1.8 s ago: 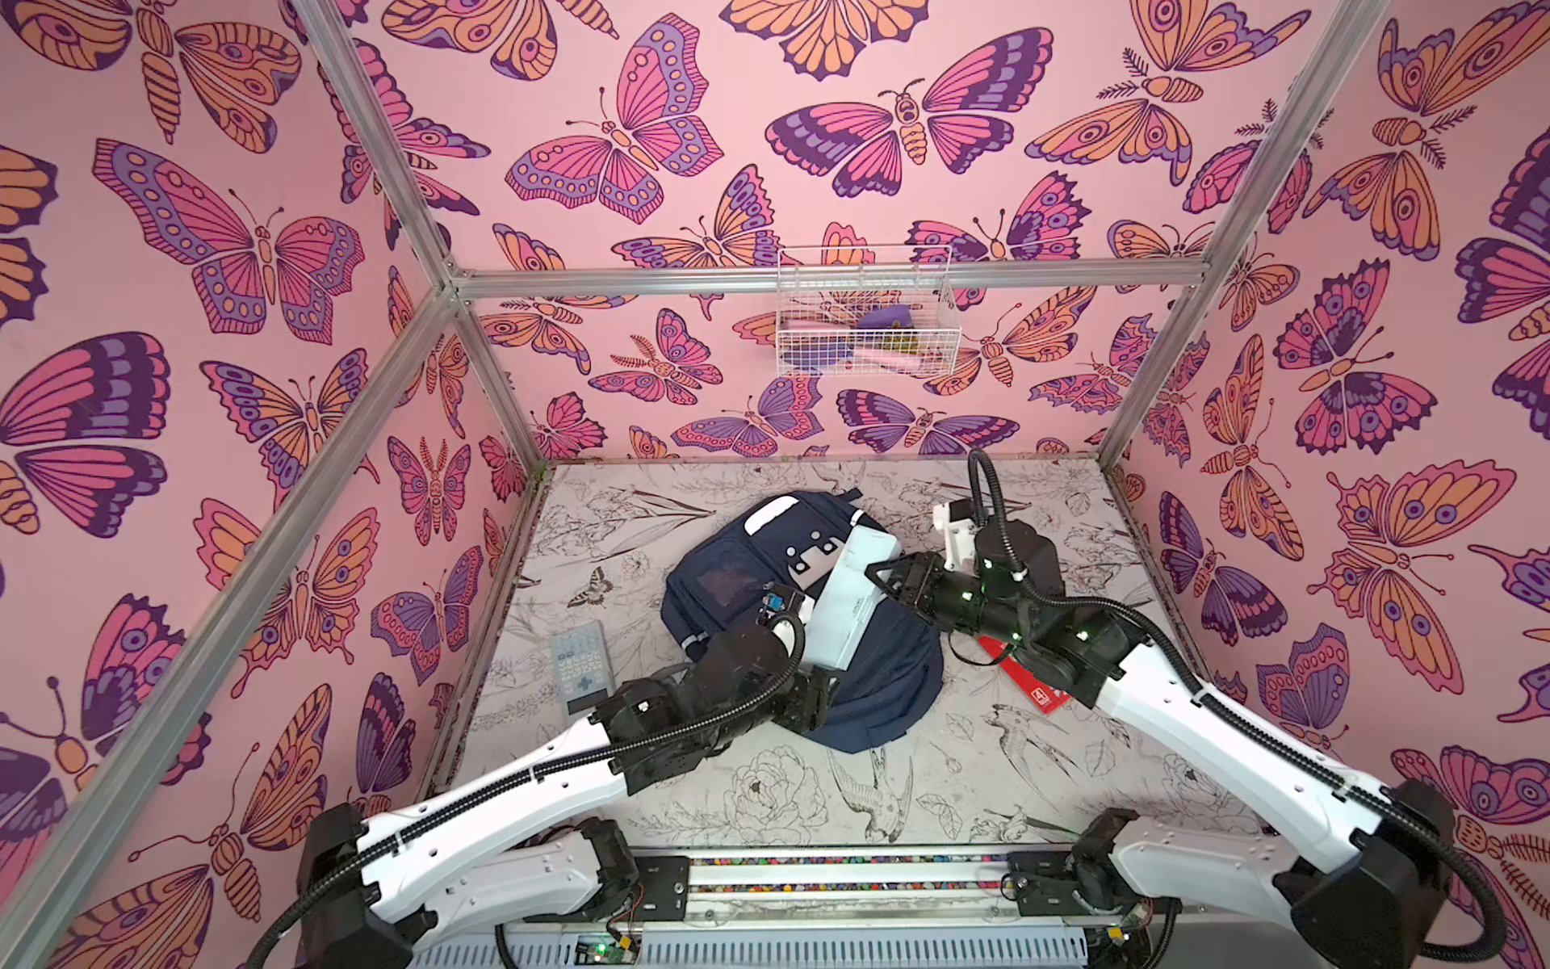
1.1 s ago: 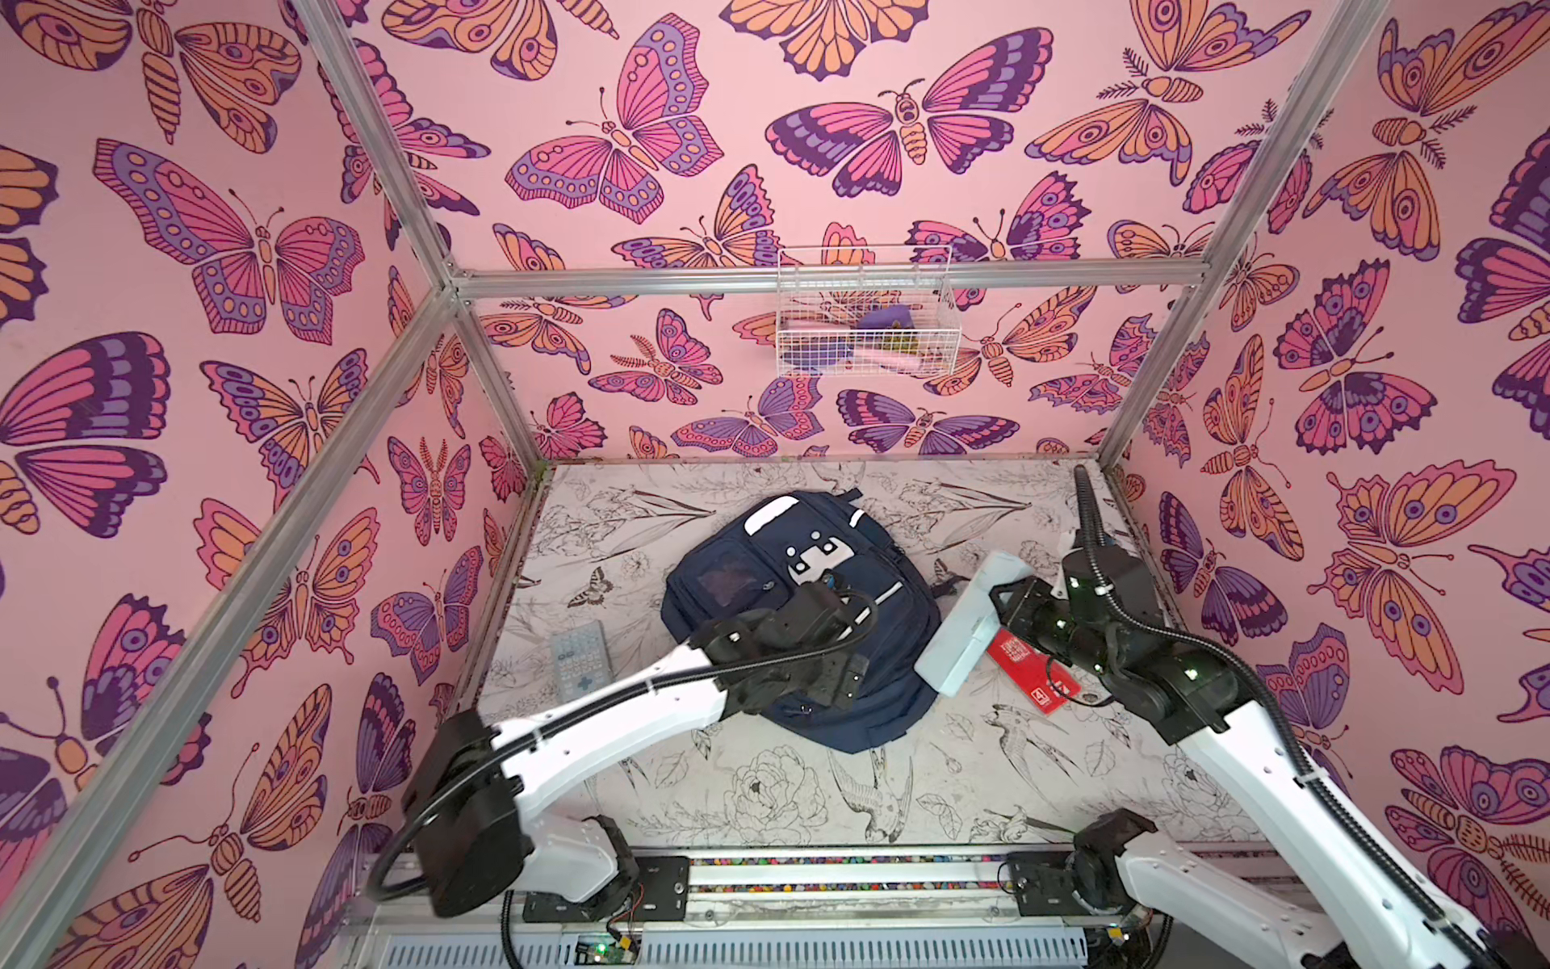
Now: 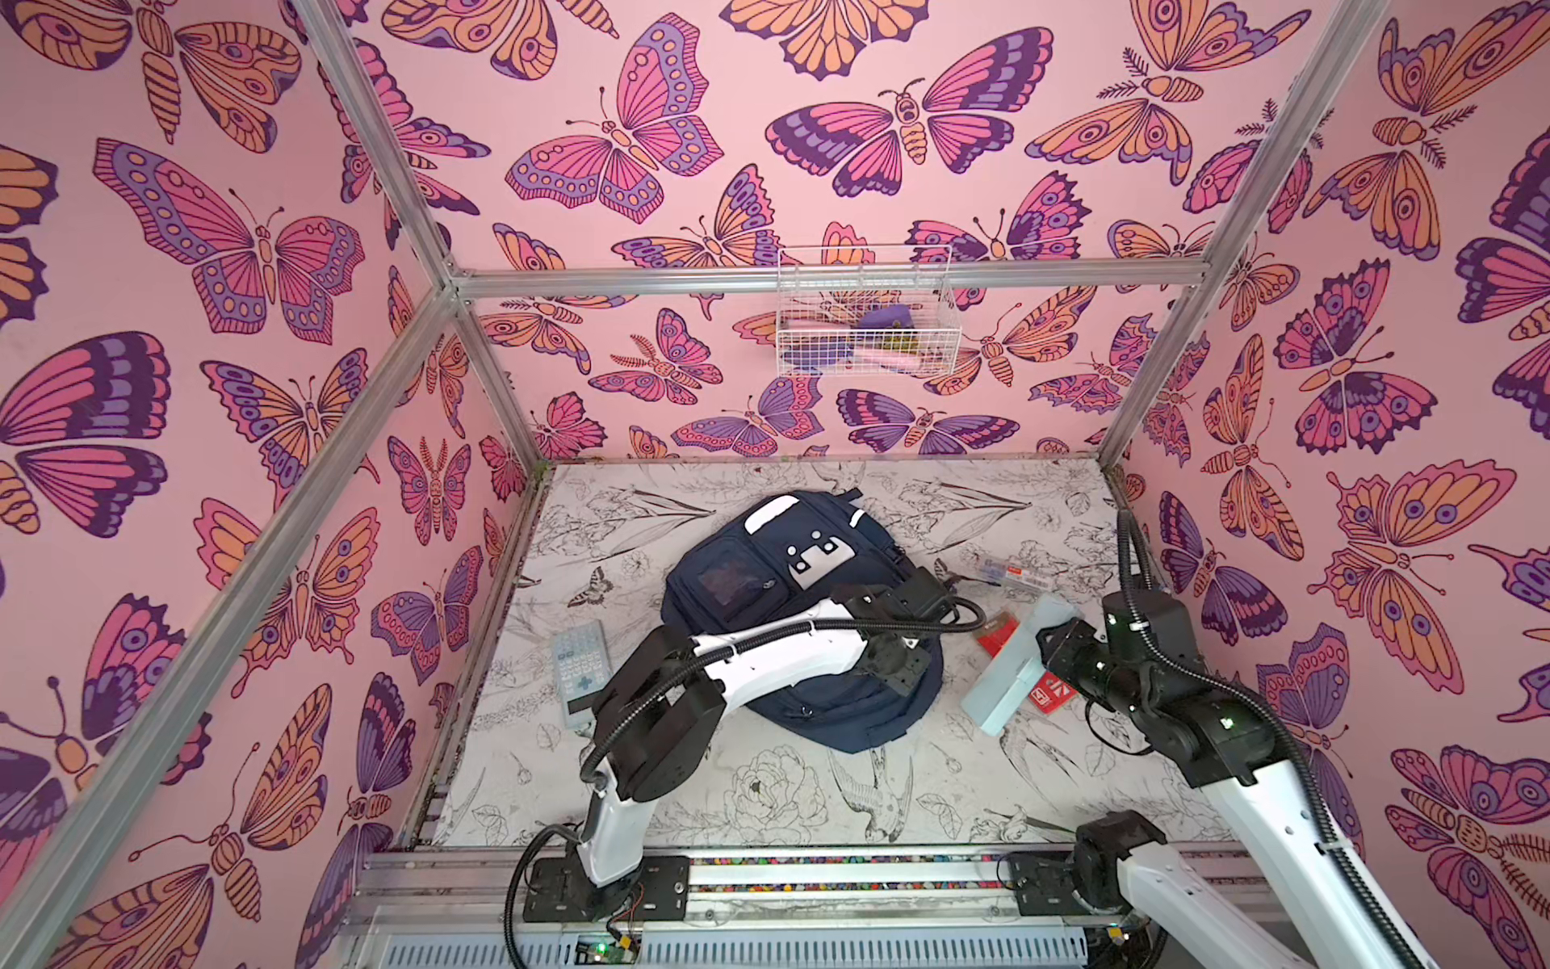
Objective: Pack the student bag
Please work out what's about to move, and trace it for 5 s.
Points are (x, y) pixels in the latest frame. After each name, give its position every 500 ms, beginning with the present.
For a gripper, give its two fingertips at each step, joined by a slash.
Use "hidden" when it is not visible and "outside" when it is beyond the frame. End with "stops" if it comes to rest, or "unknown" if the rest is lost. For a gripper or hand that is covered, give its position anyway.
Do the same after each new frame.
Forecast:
light blue pencil case: (1017, 664) (1003, 664) (904, 638) (838, 645) (841, 659) hidden hidden hidden hidden hidden hidden
gray-blue calculator: (581, 666) (581, 666) (581, 666) (581, 666) (581, 666) (581, 666) (583, 672) (585, 675) (586, 673) (598, 663) (610, 652)
robot's left gripper: (886, 658)/(907, 673) (865, 633)/(867, 633) (808, 610)/(809, 611) (807, 613)/(808, 614) (799, 617)/(800, 617) (748, 619)/(796, 620) (575, 676)/(635, 637) (553, 714)/(599, 666) (560, 690)/(605, 646) (578, 676)/(621, 633) (578, 673)/(628, 639)
robot's right gripper: (1038, 630)/(1051, 640) (1022, 628)/(1034, 637) (919, 593)/(928, 600) (829, 606)/(837, 614) (833, 599)/(855, 623) (951, 608)/(980, 631) (946, 632)/(979, 652) (933, 636)/(964, 656) (935, 637)/(965, 658) stops

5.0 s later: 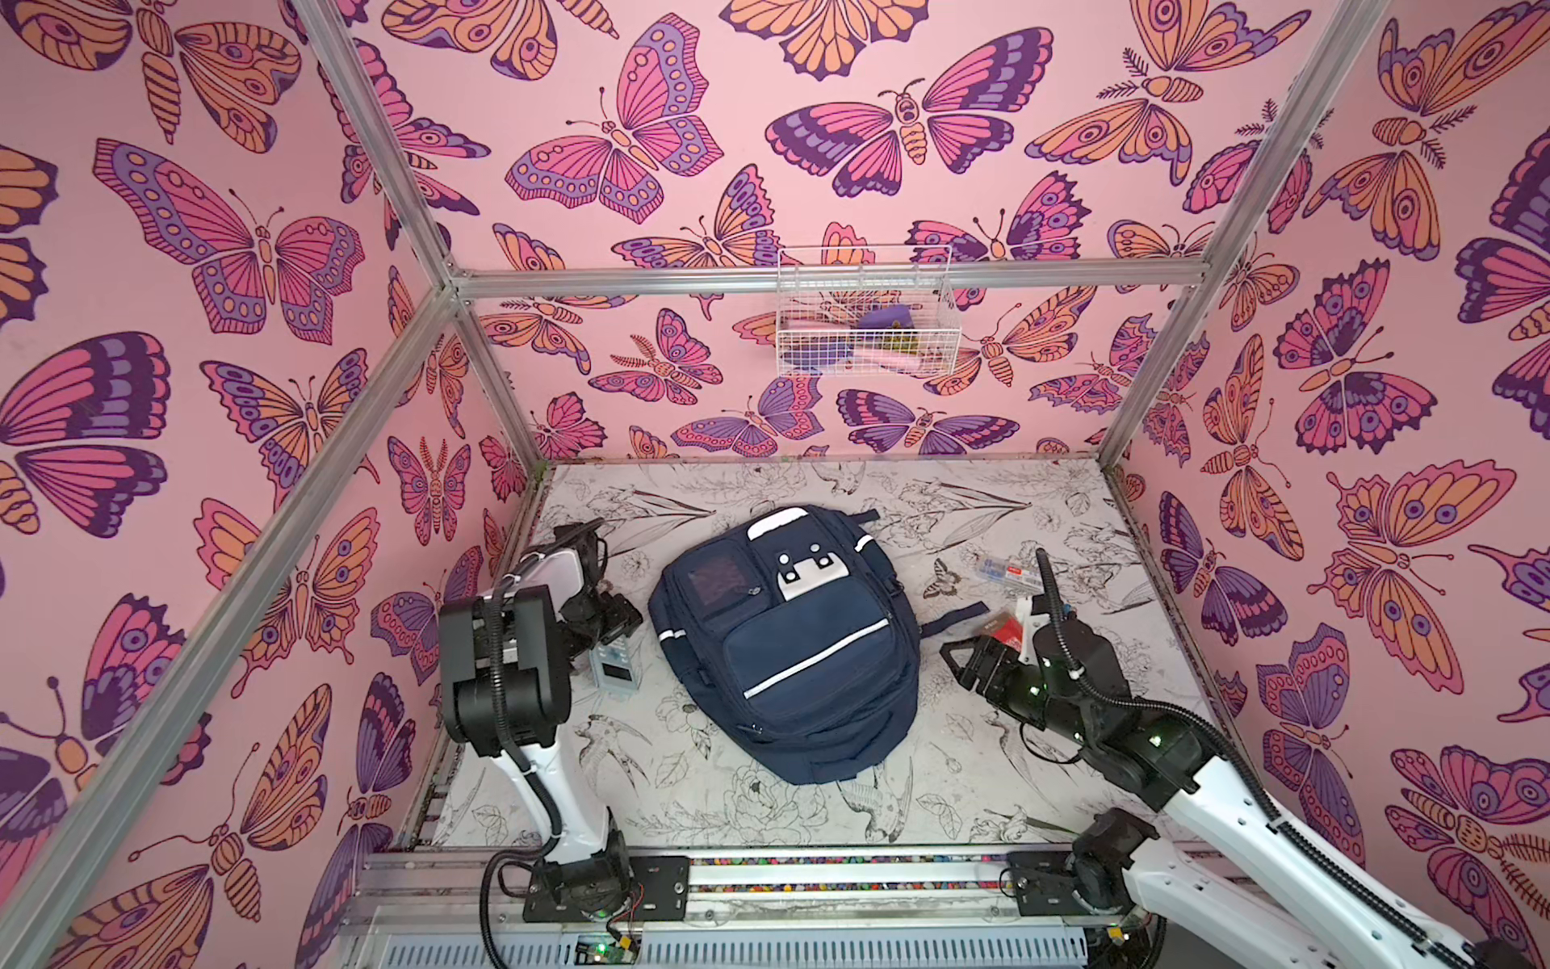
gray-blue calculator: (610, 652) (602, 666) (593, 681) (593, 681) (591, 681) (596, 675) (605, 665) (647, 642) (700, 637) (733, 647) (739, 645)
robot's left gripper: (578, 673)/(628, 639) (566, 679)/(622, 652) (563, 683)/(617, 659) (570, 681)/(617, 659) (570, 679)/(625, 650) (574, 681)/(620, 652) (589, 669)/(612, 654) (641, 629)/(648, 624) (716, 606)/(722, 600) (735, 625)/(742, 619) (741, 623)/(748, 618)
robot's right gripper: (942, 646)/(972, 666) (942, 644)/(973, 664) (948, 640)/(980, 659) (968, 616)/(999, 636) (968, 610)/(999, 630) (973, 618)/(1006, 638) (975, 625)/(1005, 643) (841, 665)/(871, 662) (731, 658)/(772, 640) (714, 652)/(770, 636) (707, 663)/(754, 652)

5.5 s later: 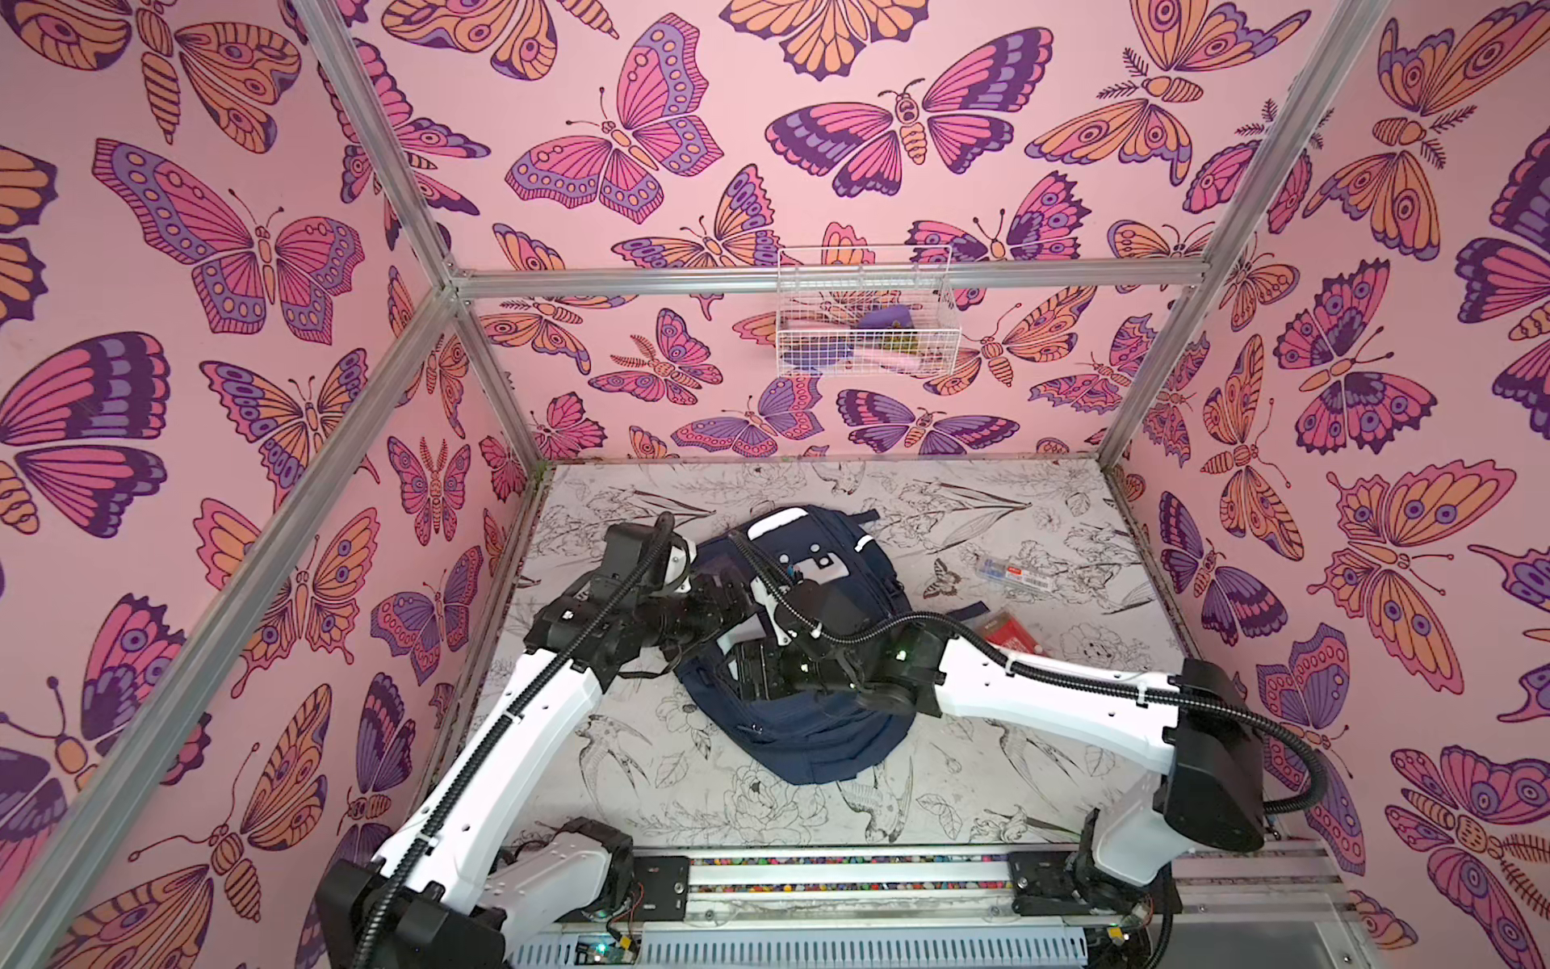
gray-blue calculator: (744, 640) (843, 591) (1010, 606) (1014, 613) (988, 616) (883, 631) hidden hidden hidden hidden hidden
robot's left gripper: (721, 630)/(765, 599) (675, 570)/(735, 555) (808, 635)/(862, 666) (848, 645)/(863, 658) (832, 606)/(834, 607) (822, 602)/(824, 602) (821, 593)/(823, 594) (822, 593)/(830, 592) (767, 621)/(802, 613) (735, 704)/(771, 688) (750, 711)/(781, 693)
robot's right gripper: (715, 667)/(759, 657) (818, 638)/(865, 637) (971, 646)/(1018, 667) (980, 652)/(1028, 675) (962, 656)/(1009, 675) (861, 658)/(910, 659) (807, 649)/(860, 648) (841, 634)/(896, 635) (920, 664)/(966, 668) (859, 688)/(899, 682) (856, 692)/(892, 685)

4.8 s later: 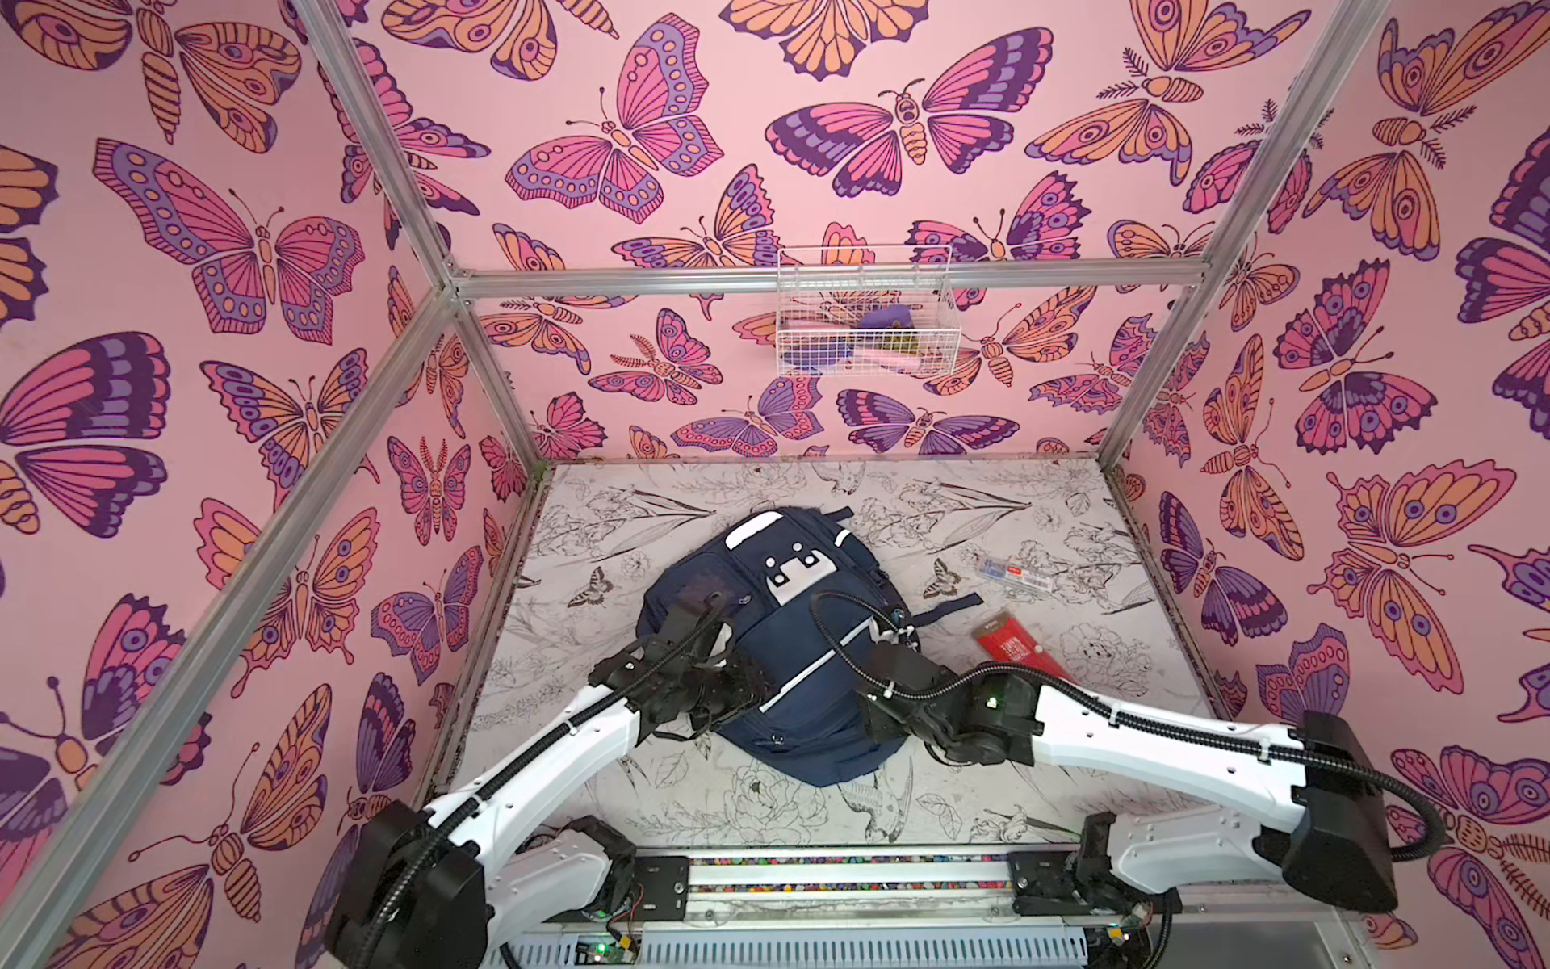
navy blue backpack: (787, 642) (789, 638) (791, 635) (795, 625) (804, 608) (804, 603) (804, 603) (804, 603) (802, 610) (779, 629) (770, 634)
robot's left gripper: (751, 704)/(778, 689) (749, 714)/(777, 696) (765, 712)/(777, 703) (797, 668)/(799, 664) (808, 636)/(810, 631) (809, 633)/(811, 629) (809, 634)/(810, 630) (806, 636)/(808, 632) (794, 648)/(796, 644) (709, 634)/(710, 629) (683, 664)/(702, 627)
robot's right gripper: (854, 696)/(891, 688) (856, 686)/(888, 680) (867, 681)/(874, 680) (848, 687)/(858, 684) (801, 698)/(827, 692) (810, 689)/(836, 685) (823, 676)/(831, 675) (831, 687)/(833, 687) (893, 672)/(895, 672) (869, 675)/(872, 674) (796, 695)/(799, 694)

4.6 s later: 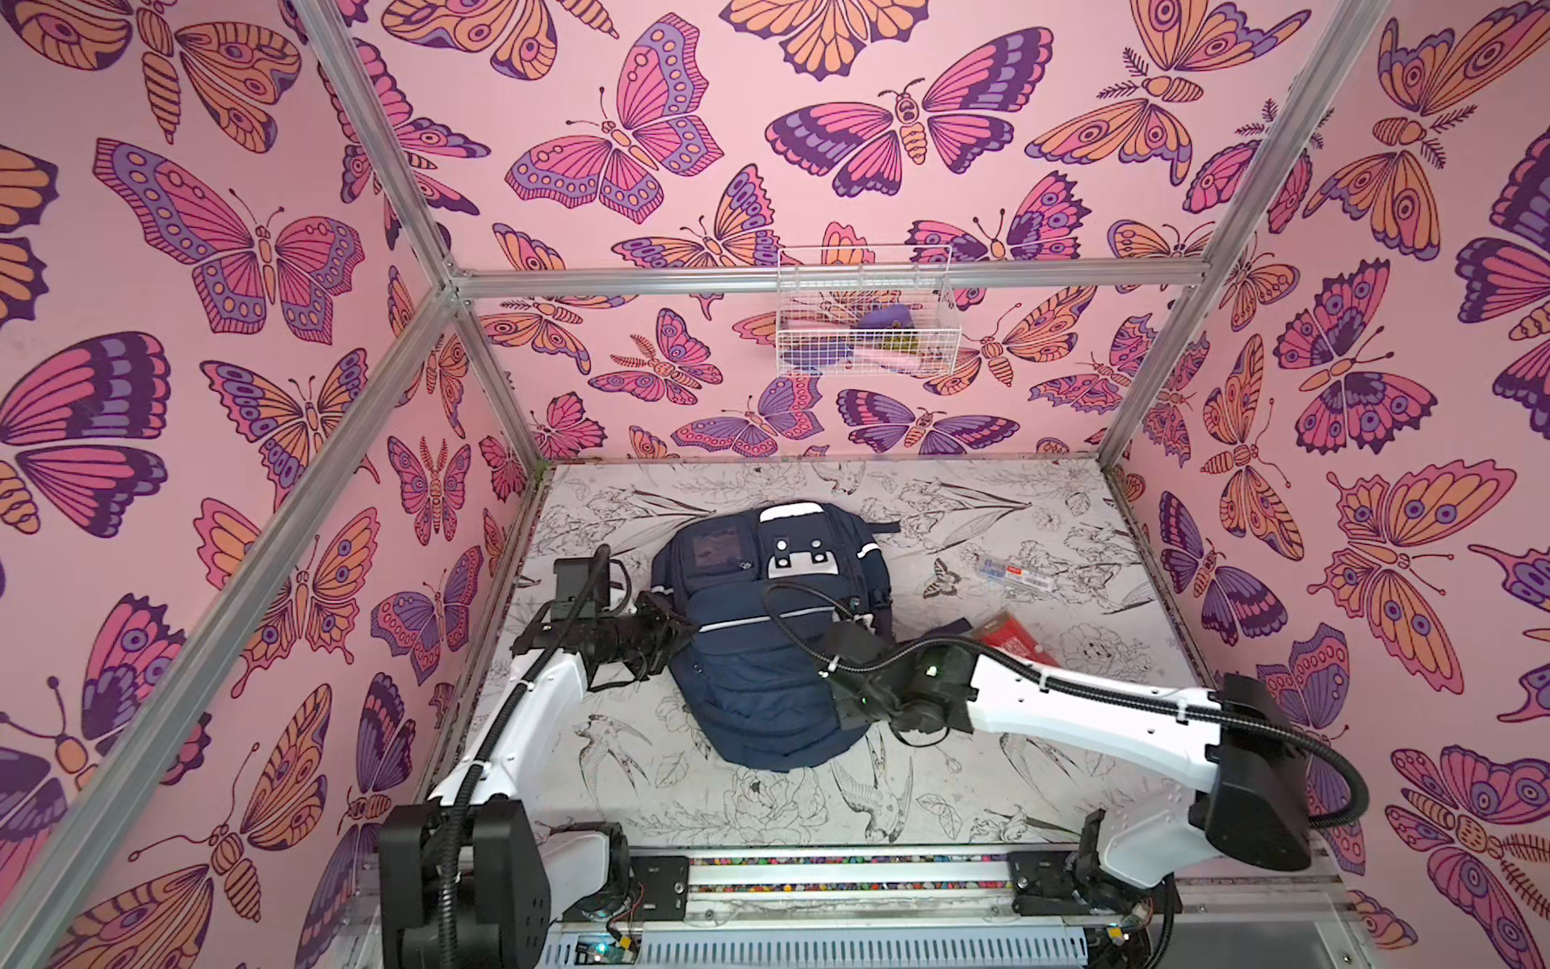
robot's left gripper: (695, 633)/(698, 626) (695, 683)/(715, 646) (751, 702)/(770, 674) (759, 687)/(760, 685) (747, 684)/(748, 683) (742, 679)/(743, 677) (712, 675)/(714, 672) (733, 717)/(760, 682) (758, 722)/(784, 692) (764, 724)/(777, 709) (771, 701)/(773, 700)
robot's right gripper: (847, 687)/(849, 687) (796, 696)/(798, 695) (799, 701)/(802, 700) (828, 692)/(831, 691) (873, 641)/(876, 640) (864, 624)/(866, 624) (851, 664)/(853, 663) (825, 701)/(828, 701) (829, 703)/(831, 703) (829, 701)/(832, 701) (844, 693)/(847, 693)

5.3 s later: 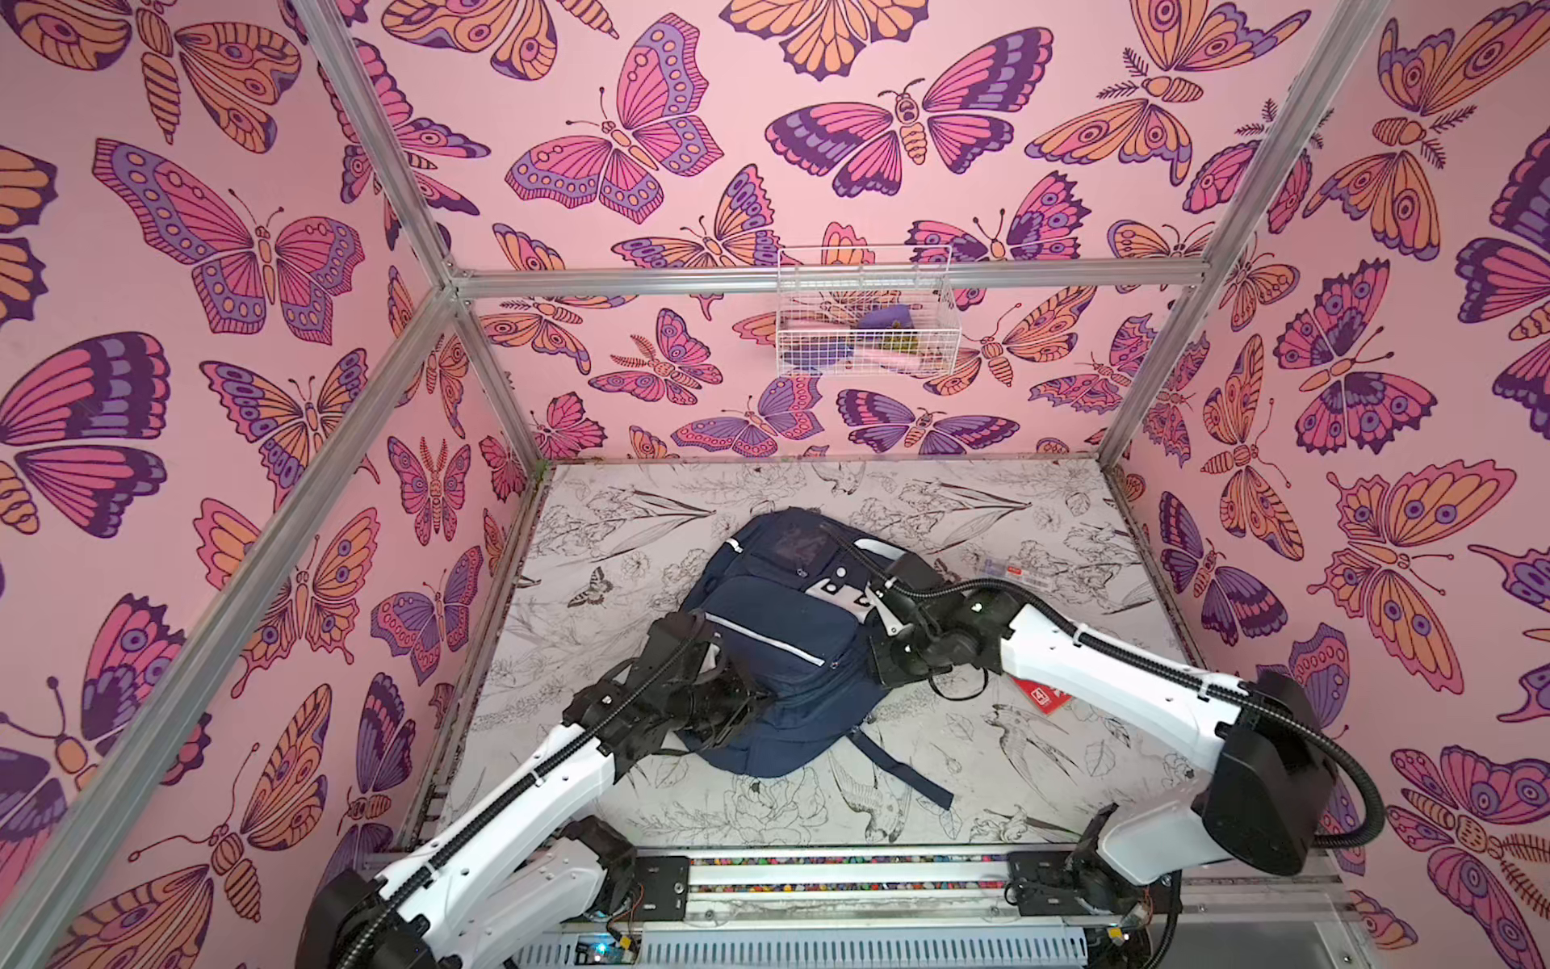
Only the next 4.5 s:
robot's left gripper: (771, 698)/(772, 697) (768, 707)/(771, 704) (735, 675)/(758, 644) (740, 684)/(764, 652) (757, 665)/(757, 664) stops
robot's right gripper: (872, 665)/(875, 665) (883, 656)/(907, 652) (881, 647)/(913, 642) (829, 665)/(861, 658) (821, 667)/(852, 660) (815, 680)/(840, 673) (812, 704)/(831, 695) (809, 719)/(820, 713) (806, 718)/(815, 713) (825, 711)/(827, 711)

